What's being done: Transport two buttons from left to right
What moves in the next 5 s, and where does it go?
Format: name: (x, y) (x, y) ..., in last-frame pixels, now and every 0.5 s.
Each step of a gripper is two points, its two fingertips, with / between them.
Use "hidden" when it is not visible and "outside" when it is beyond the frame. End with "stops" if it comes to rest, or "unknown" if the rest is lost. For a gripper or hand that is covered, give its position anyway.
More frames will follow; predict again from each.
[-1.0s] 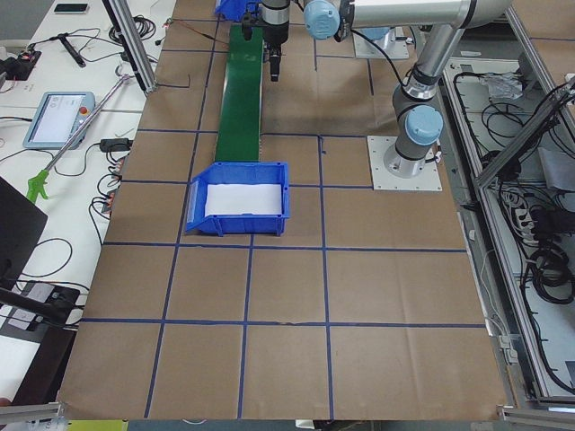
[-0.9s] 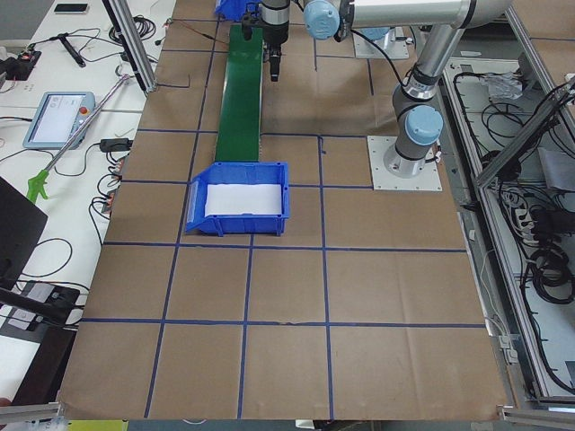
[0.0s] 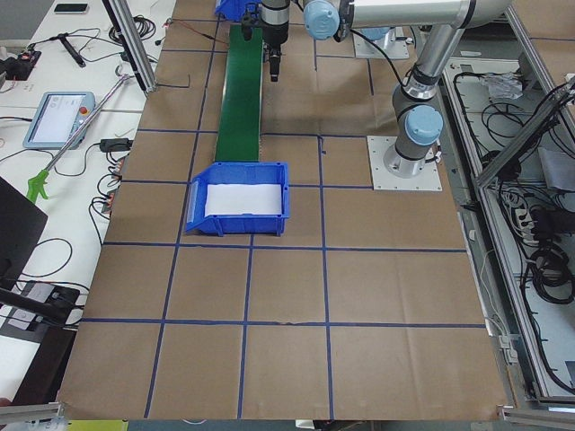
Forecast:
robot's right gripper: outside (250, 3)/outside (249, 4)/outside outside outside outside outside outside stops

